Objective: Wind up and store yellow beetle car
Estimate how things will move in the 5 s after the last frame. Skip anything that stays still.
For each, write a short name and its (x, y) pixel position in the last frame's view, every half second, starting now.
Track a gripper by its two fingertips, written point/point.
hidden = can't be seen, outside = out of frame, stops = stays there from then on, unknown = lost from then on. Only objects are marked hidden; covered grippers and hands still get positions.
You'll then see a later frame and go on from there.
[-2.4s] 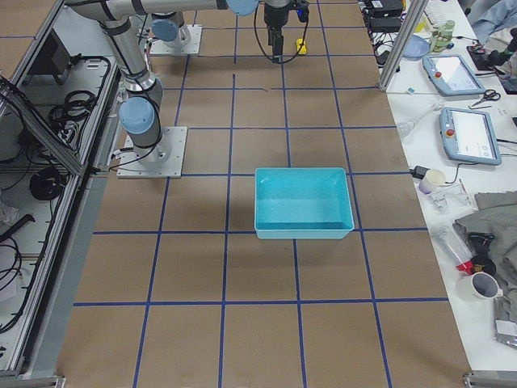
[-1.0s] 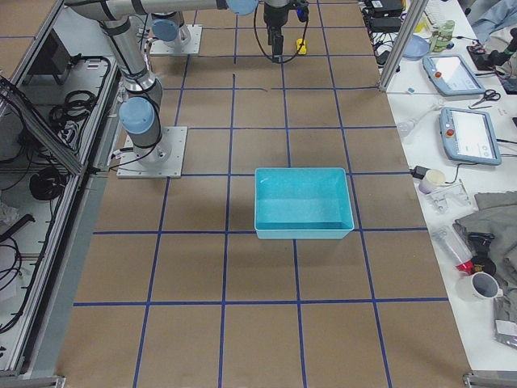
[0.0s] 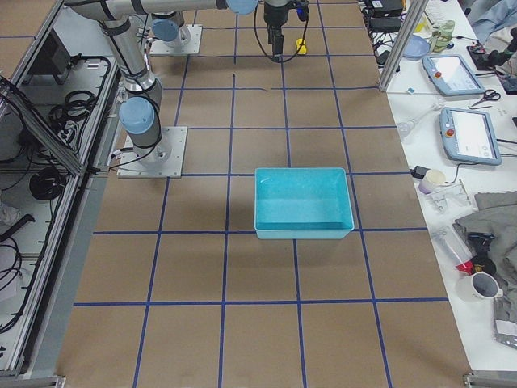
robot's left gripper: outside outside outside outside (281, 0)/(296, 6) (287, 19)/(304, 22) (292, 33)/(309, 35) (292, 42)/(308, 44) (293, 44)/(309, 46) (298, 46)/(306, 47) (301, 46)/(309, 46)

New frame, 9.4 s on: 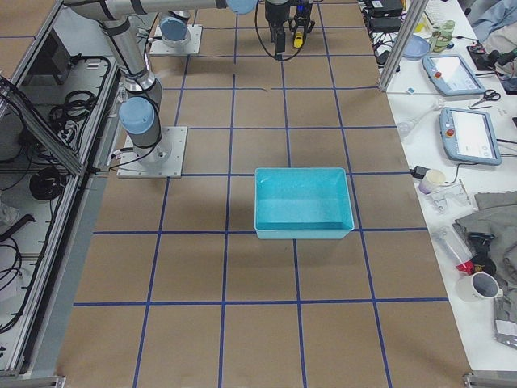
yellow beetle toy car: (298, 40) (299, 52) (300, 75) (303, 117) (306, 147) (308, 168) stops
robot's left gripper: (295, 41)/(303, 42) (296, 36)/(308, 37) (299, 16)/(314, 18) outside outside outside outside outside outside stops
robot's right gripper: (274, 44)/(278, 59) (274, 44)/(278, 59) (274, 44)/(278, 59) (275, 44)/(279, 60) (276, 50)/(281, 66) (279, 62)/(292, 76) (282, 77)/(299, 88) (265, 98)/(285, 104) (272, 124)/(293, 126) (289, 148)/(310, 146) (296, 160)/(317, 158)

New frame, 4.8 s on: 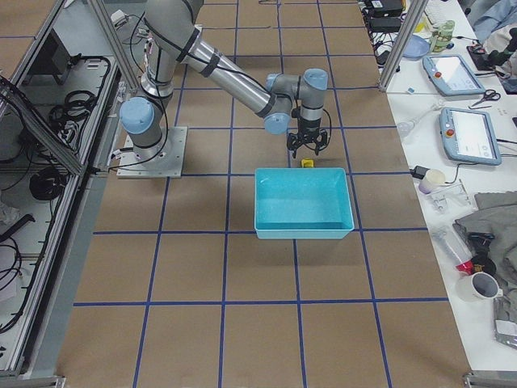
yellow beetle toy car: (308, 168) (308, 168) (308, 168) (309, 163) (312, 152) (315, 142) (314, 148) (308, 172) (302, 196) (300, 204) (299, 204)
robot's right gripper: (294, 158)/(315, 155) (296, 163)/(318, 163) (298, 164)/(315, 165) (303, 163)/(312, 163) (309, 140)/(319, 139) (312, 124)/(323, 123) (308, 146)/(320, 146) (299, 175)/(310, 176) (295, 192)/(306, 193) (294, 198)/(305, 198) (291, 196)/(309, 197)

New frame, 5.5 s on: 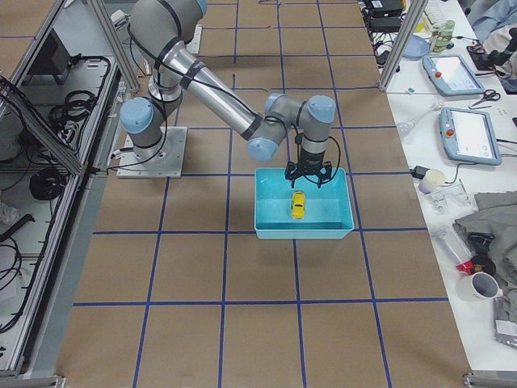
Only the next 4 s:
robot's right gripper: (293, 188)/(317, 188) (290, 157)/(318, 156) (286, 130)/(317, 130) (287, 105)/(316, 108) (285, 60)/(308, 67) (282, 38)/(298, 47) (282, 29)/(293, 42) (278, 33)/(284, 47) (278, 36)/(282, 50)

